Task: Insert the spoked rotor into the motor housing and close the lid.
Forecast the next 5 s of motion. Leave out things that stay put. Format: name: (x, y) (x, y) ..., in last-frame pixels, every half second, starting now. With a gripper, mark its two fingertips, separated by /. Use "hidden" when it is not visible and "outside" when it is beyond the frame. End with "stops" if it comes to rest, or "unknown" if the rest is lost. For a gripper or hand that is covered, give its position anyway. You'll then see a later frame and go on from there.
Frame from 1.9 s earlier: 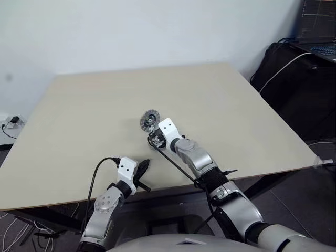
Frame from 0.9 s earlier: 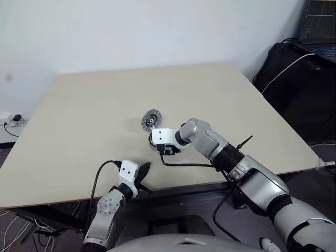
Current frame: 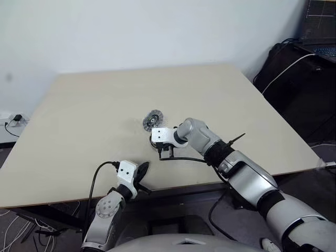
gray motor housing with hinged lid: (156, 130) (159, 130) (167, 139) (169, 146) (168, 148) (168, 148) (169, 148) (175, 147) (183, 147) (184, 150) (180, 150)
spoked rotor: (160, 139) (162, 139) (169, 149) (169, 156) (168, 158) (168, 158) (168, 157) (171, 154) (174, 152) (173, 154) (170, 154)
right gripper: (160, 147)/(161, 132) (160, 147)/(165, 132) (165, 155)/(173, 144) (165, 161)/(174, 152) (168, 164)/(172, 153) (171, 166)/(170, 151) (172, 168)/(169, 149) (171, 165)/(173, 147) (168, 161)/(180, 146) (165, 159)/(183, 147) (160, 157)/(181, 147)

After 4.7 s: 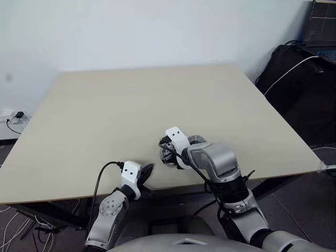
gray motor housing with hinged lid: (183, 151) (177, 150) (174, 150) (174, 150) (174, 150) (169, 150) (167, 151) stops
right gripper: (163, 159)/(182, 148) (158, 156)/(180, 146) (161, 147)/(185, 138) (194, 121)/(222, 113) (194, 151)/(217, 140) (180, 146)/(201, 134) (170, 150)/(186, 138) (166, 149)/(182, 137) (164, 152)/(176, 135) (160, 154)/(171, 139) (159, 155)/(170, 142)

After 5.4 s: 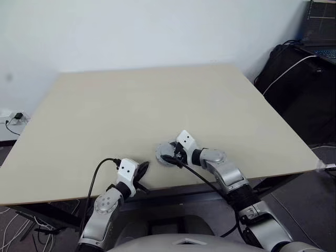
gray motor housing with hinged lid: (169, 154) (168, 154) (168, 154) (170, 154) (170, 155) (172, 156) (174, 156) stops
left gripper: (148, 161)/(149, 162) (148, 162)/(149, 163) (148, 160)/(149, 161) (147, 158)/(148, 159) (157, 144)/(158, 145) (162, 144)/(163, 145) (165, 148)/(166, 150) (168, 151)/(169, 153) stops
right gripper: (161, 156)/(171, 143) (160, 156)/(170, 143) (160, 155)/(171, 143) (162, 156)/(172, 143) (163, 156)/(173, 143) (165, 158)/(177, 144) (168, 161)/(181, 146) (174, 165)/(187, 151) (175, 159)/(182, 154) (177, 155)/(181, 160) (178, 153)/(185, 163)

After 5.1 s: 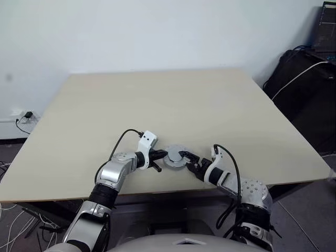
gray motor housing with hinged lid: (175, 157) (174, 157) (174, 155) (173, 152) (172, 148) (171, 143) (161, 146) (152, 155) (151, 156) (149, 155) (136, 129)
left gripper: (167, 152)/(168, 153) (165, 151)/(166, 153) (164, 152)/(165, 153) (160, 152)/(160, 153) (155, 152)/(155, 153) (149, 152)/(150, 153) (154, 150)/(154, 157) (157, 148)/(155, 158) (154, 150)/(153, 159) (152, 150)/(151, 160) (139, 124)/(138, 132)
right gripper: (178, 152)/(185, 164) (176, 152)/(183, 164) (181, 153)/(184, 161) (180, 151)/(183, 158) (179, 147)/(182, 155) (178, 143)/(182, 152) (168, 145)/(172, 153) (161, 153)/(165, 161) (162, 156)/(166, 162) (165, 157)/(169, 161) (169, 156)/(187, 146)

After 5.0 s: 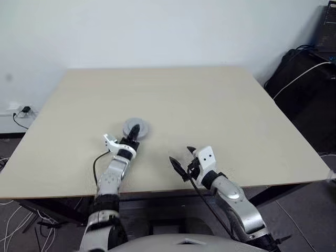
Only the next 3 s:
gray motor housing with hinged lid: (136, 129) (140, 125) (137, 131) (134, 137) (136, 134) stops
left gripper: (139, 124)/(138, 132) (144, 118)/(143, 127) (143, 120)/(142, 132) (130, 150)/(140, 144) (109, 160)/(133, 156) (105, 156)/(127, 154) (106, 155)/(127, 153)
right gripper: (169, 156)/(187, 146) (172, 160)/(189, 150) (171, 161)/(188, 151) (173, 162)/(191, 153) (182, 154)/(201, 148) (188, 152)/(208, 147) (188, 152)/(208, 149)

